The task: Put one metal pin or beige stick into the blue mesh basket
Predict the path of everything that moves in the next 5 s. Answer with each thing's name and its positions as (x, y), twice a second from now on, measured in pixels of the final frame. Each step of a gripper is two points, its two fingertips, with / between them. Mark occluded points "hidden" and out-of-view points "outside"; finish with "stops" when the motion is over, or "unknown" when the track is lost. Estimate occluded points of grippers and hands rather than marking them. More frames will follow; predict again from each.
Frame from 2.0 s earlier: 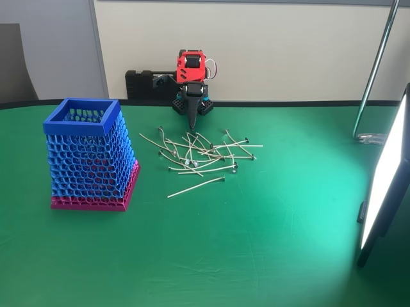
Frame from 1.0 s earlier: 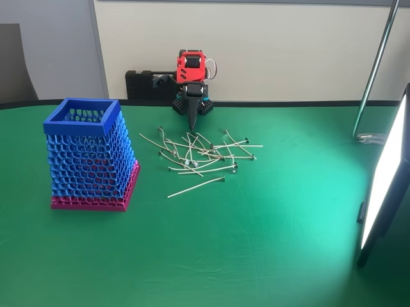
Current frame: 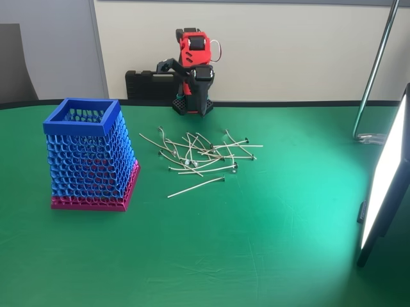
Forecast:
gripper: (203, 118)/(203, 117) (205, 114)/(206, 114) (195, 119)/(195, 119) (183, 124)/(184, 124) (173, 134)/(174, 134) (170, 141)/(171, 141) (172, 147)/(173, 147) (178, 149)/(179, 149) (178, 150)/(185, 151) (178, 153)/(187, 155) (175, 156)/(183, 158)

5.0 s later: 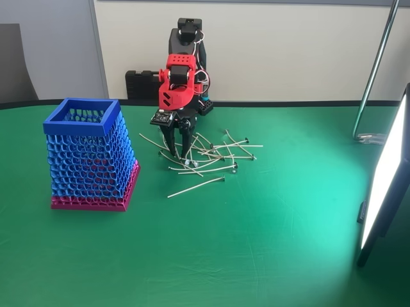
beige stick with metal tab: (209, 159) (209, 159) (209, 159) (209, 159) (210, 159) (211, 158) (216, 150) (213, 138) (211, 127) (207, 109) (195, 83)
beige stick with metal tab: (208, 171) (208, 171) (208, 171) (208, 171) (208, 171) (208, 170) (208, 168) (209, 162) (211, 156) (222, 113) (238, 167)
beige stick with metal tab: (224, 146) (224, 146) (224, 146) (224, 146) (224, 146) (224, 146) (226, 144) (223, 141) (217, 139) (220, 144) (219, 144)
gripper: (175, 156)/(183, 158) (174, 158)/(183, 160) (178, 158)/(187, 161) (179, 159)/(187, 161) (181, 158)/(182, 158) (183, 157)/(184, 158) (188, 145)/(189, 145) (189, 129)/(190, 129) (187, 115)/(188, 115) (182, 97)/(183, 97) (167, 72)/(168, 71)

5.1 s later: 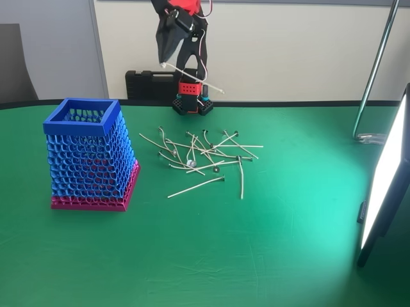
beige stick with metal tab: (193, 77) (164, 64) (126, 61) (99, 69) (98, 86) (97, 80) (95, 119) hidden hidden hidden hidden
gripper: (163, 66)/(164, 65) (137, 52)/(138, 51) (107, 48)/(107, 48) (72, 50)/(72, 49) (81, 76)/(81, 75) (76, 69)/(76, 67) (73, 69)/(73, 60) (72, 68)/(72, 57) (93, 76)/(93, 75) (168, 77)/(168, 76) (191, 99)/(191, 98)

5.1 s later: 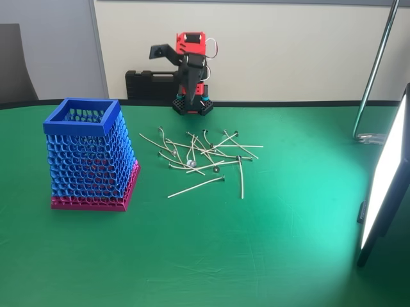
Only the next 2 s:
gripper: (191, 105)/(191, 105) (192, 129)/(192, 128) stops

